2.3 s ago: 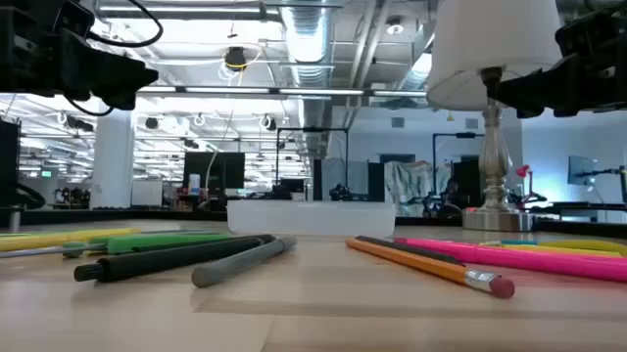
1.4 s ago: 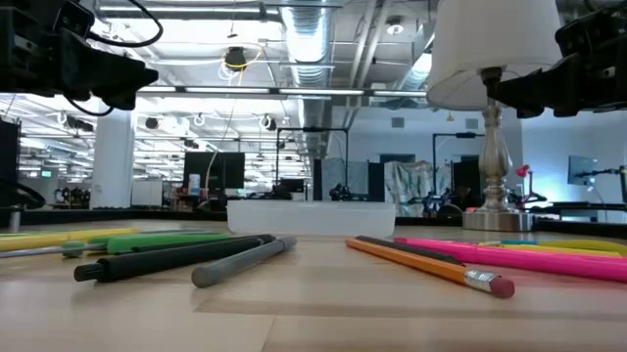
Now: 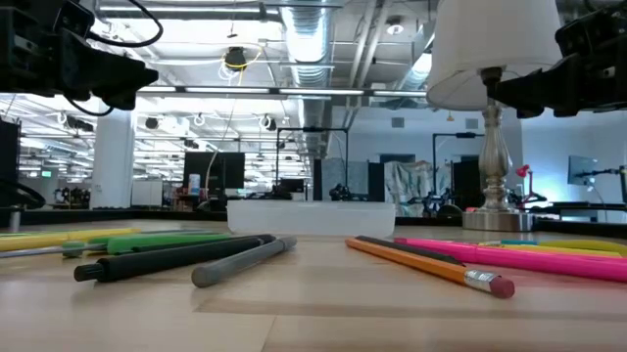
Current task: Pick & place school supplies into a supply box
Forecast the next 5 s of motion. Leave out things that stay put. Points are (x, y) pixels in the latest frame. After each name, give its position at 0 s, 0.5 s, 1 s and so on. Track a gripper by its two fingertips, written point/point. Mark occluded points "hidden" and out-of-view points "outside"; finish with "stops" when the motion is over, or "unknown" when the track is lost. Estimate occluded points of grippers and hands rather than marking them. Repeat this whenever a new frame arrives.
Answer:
robot's left gripper: (156, 77)/(145, 71) (156, 77)/(145, 71) (152, 71)/(140, 60) (152, 70)/(140, 58) outside outside (194, 26)/(182, 13) (152, 108)/(143, 96) (63, 183)/(50, 175) (30, 229)/(16, 228) (35, 229)/(22, 229)
robot's right gripper: (496, 91)/(488, 95) (496, 90)/(488, 94) (497, 63)/(489, 73) (512, 8)/(501, 21) outside outside (425, 21)/(420, 30) (409, 66)/(404, 72) (388, 82)/(384, 87) stops

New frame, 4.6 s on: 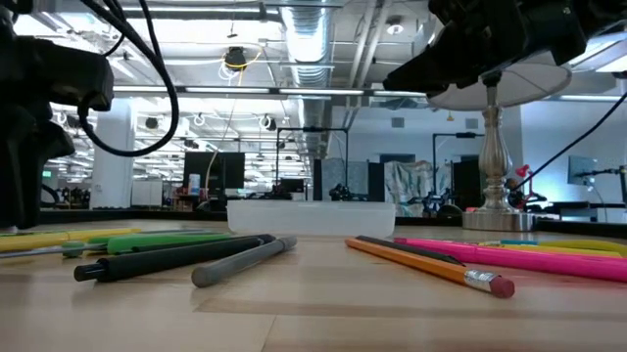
light green pen: (35, 235) (35, 235) (35, 235) (35, 235) (35, 235) (38, 234) (47, 224) (60, 208) (90, 183) (242, 158) (285, 182)
robot's left gripper: (30, 229)/(16, 228) (35, 229)/(23, 229) (36, 228)/(21, 227) (22, 262)/(4, 268) (36, 256)/(28, 261) (27, 259)/(26, 260) (57, 251)/(57, 252) (74, 239)/(74, 240) (115, 186)/(115, 187) (264, 153)/(265, 153) (296, 184)/(296, 184)
robot's right gripper: (386, 81)/(382, 85) (387, 81)/(382, 85) (387, 82)/(383, 87) (387, 82)/(383, 86) (387, 80)/(382, 85) (388, 83)/(383, 87) (388, 83)/(383, 88) (388, 84)/(384, 88) (389, 87)/(385, 91) (389, 87)/(385, 91) (393, 94)/(388, 99)

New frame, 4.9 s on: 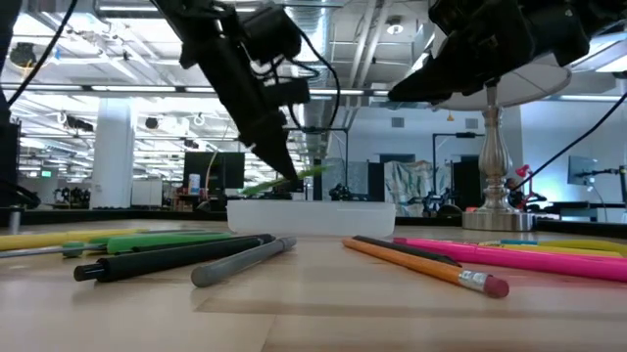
translucent plastic supply box: (312, 218) (285, 217) stops
robot's left gripper: (295, 179)/(295, 179) (300, 184)/(300, 184) (300, 179)/(301, 184) (275, 73)/(269, 68) (196, 49)/(180, 40) (164, 47)/(140, 35) (164, 50)/(142, 40) (163, 52)/(142, 43) stops
robot's right gripper: (392, 93)/(388, 98) (392, 93)/(388, 98) (395, 99)/(391, 104) (413, 116)/(409, 120) (461, 134)/(454, 140) (574, 151)/(557, 160) (602, 235)/(583, 234) outside/(621, 244) outside outside/(620, 254) (582, 258)/(570, 254)

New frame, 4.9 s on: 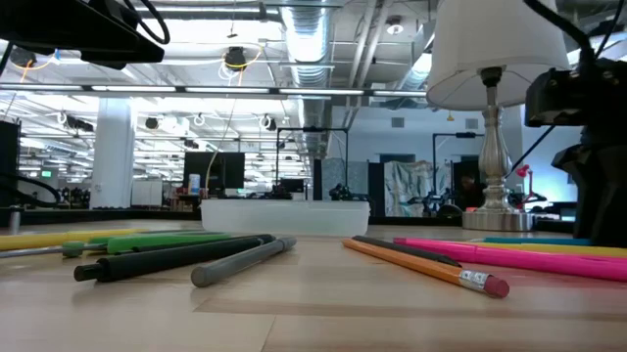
teal pen: (555, 243) (544, 241) (535, 240) (533, 240) (538, 239) (549, 236) (525, 212) (421, 153) (346, 136) (323, 160) (309, 174)
robot's right gripper: (588, 258)/(575, 254) (562, 256)/(550, 251) (526, 250)/(523, 247) (525, 250)/(522, 248) (545, 258)/(543, 257) (551, 238)/(548, 238) (538, 230)/(535, 229) (406, 138)/(406, 139) (325, 155)/(326, 157) (302, 175)/(305, 176) (300, 174)/(306, 175)

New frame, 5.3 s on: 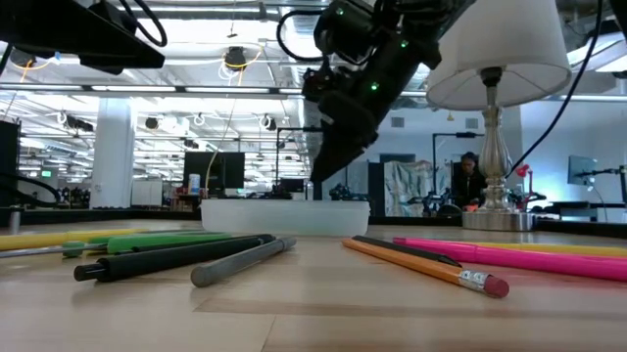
translucent plastic supply box: (285, 217) (285, 217) (292, 217) (298, 217) stops
robot's left gripper: (163, 60)/(144, 51) (162, 64)/(143, 55) (161, 68)/(142, 59) (161, 69)/(142, 60) (154, 79)/(134, 65) (113, 132)/(92, 114) (85, 181)/(61, 170) (88, 225)/(65, 221) (104, 215)/(86, 221) (106, 227)/(98, 231) (114, 230)/(108, 230)
robot's right gripper: (314, 182)/(319, 181) (335, 202)/(337, 199) (361, 213)/(359, 209) (367, 213)/(366, 208) (354, 146)/(352, 145) outside/(396, 4) outside outside outside outside outside

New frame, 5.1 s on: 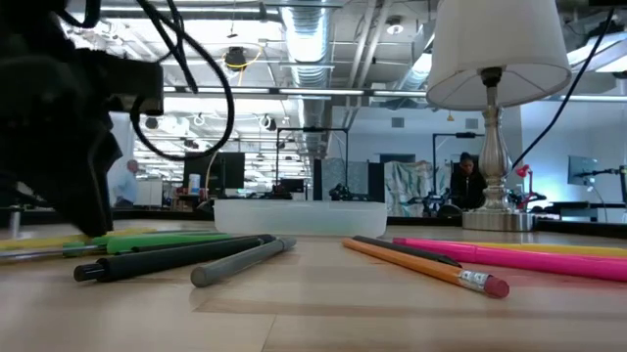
gray pen: (244, 261) (249, 261) (255, 262) (263, 262) (272, 263) (282, 264) stops
robot's left gripper: (110, 237)/(103, 238) (93, 260)/(82, 269) (82, 263)/(65, 273) (73, 266)/(68, 270) (52, 266)/(47, 269) (38, 262)/(32, 266) (59, 237)/(49, 243) (90, 232)/(71, 241) (100, 244)/(78, 251) (96, 248)/(86, 250) (96, 245)/(92, 246)
robot's right gripper: outside outside outside outside outside/(597, 2) outside/(597, 3) outside/(597, 4) outside/(597, 4) outside/(603, 20) outside/(599, 33) outside/(599, 32)

